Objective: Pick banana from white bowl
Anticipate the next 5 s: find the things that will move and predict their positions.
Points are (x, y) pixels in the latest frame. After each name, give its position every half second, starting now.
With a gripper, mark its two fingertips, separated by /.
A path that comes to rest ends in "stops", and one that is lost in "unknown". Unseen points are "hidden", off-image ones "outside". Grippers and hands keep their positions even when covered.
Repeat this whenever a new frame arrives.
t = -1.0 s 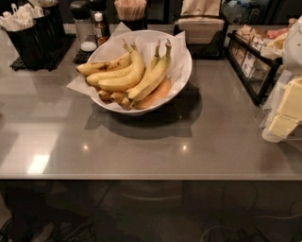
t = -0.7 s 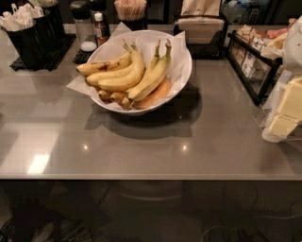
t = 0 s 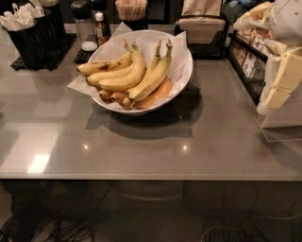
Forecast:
robot gripper: (235, 26)/(262, 111) (204, 11)/(244, 92) (192, 9)/(233, 86) (167, 15)/(212, 81) (158, 19)/(200, 80) (160, 32)/(190, 77) (158, 31)/(187, 70) (155, 39)/(178, 67) (151, 46)/(173, 74) (150, 59)/(168, 84) (146, 64)/(163, 88)

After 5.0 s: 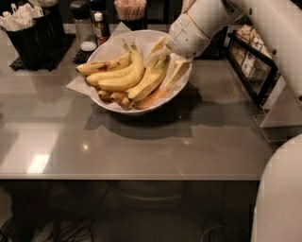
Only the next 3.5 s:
yellow banana with green stem: (154, 77) (154, 78) (153, 79) (153, 81) (156, 81) (161, 78) (167, 71) (174, 71)
robot gripper: (146, 64)/(163, 88) (144, 64)/(160, 89) (142, 72)/(159, 95) (145, 77)/(159, 95) (154, 74)/(165, 92) (163, 68)/(172, 87) (168, 61)/(175, 83) (174, 59)/(177, 86)

